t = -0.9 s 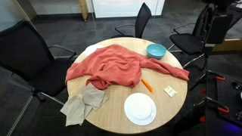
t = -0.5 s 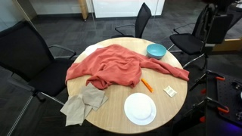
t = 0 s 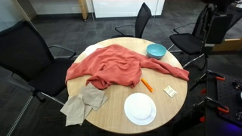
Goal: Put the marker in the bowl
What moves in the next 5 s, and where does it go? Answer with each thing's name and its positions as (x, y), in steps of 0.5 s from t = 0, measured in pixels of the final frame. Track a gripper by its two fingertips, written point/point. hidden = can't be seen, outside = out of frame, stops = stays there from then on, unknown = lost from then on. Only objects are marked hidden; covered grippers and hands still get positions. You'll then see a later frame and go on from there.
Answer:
gripper: (201, 36)/(204, 52) (181, 44)/(178, 57) (169, 56)/(161, 66) (166, 68)/(157, 76) (166, 73)/(156, 80) (165, 73)/(155, 80) (160, 75)/(150, 81) (156, 78)/(146, 84) (154, 79)/(144, 85) (153, 80)/(144, 86) (150, 83)/(146, 85)

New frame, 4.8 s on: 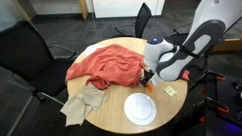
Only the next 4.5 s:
orange marker: (148, 86) (147, 84) (147, 77) (149, 62) (155, 50) (159, 45) (161, 44) (157, 47) (155, 52) (155, 52)
gripper: (151, 82)/(145, 86) (149, 83)/(147, 85) (146, 76)/(144, 77) (148, 61)/(146, 62) (155, 47)/(153, 47) (162, 41)/(160, 41) (162, 42)/(160, 42) (159, 45)/(156, 45) (159, 46)/(152, 45) (160, 45)/(150, 45)

